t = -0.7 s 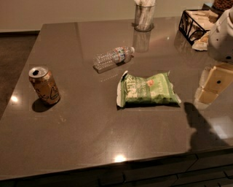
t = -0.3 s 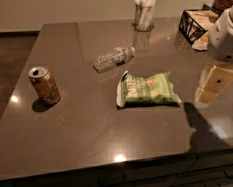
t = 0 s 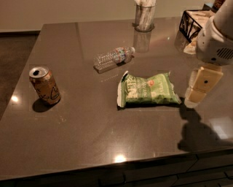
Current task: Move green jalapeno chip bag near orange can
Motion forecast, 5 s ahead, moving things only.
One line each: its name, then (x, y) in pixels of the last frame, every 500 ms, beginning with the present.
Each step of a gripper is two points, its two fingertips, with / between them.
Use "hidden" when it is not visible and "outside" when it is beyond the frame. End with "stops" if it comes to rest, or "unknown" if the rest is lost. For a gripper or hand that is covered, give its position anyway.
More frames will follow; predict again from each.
green jalapeno chip bag: (147, 90) (147, 90) (147, 90) (147, 90) (146, 91) (139, 90) (124, 90) (105, 89) (86, 89) (81, 95) (79, 103)
robot gripper with tan fingers: (189, 105)/(185, 51) (175, 108)/(171, 59) (164, 110)/(160, 64) (154, 112)/(151, 68) (146, 108)/(143, 78) (138, 99)/(137, 81) (123, 95)/(123, 81) (104, 94)/(104, 80) (85, 93)/(86, 80) (80, 99)/(81, 85) (79, 104)/(78, 86)

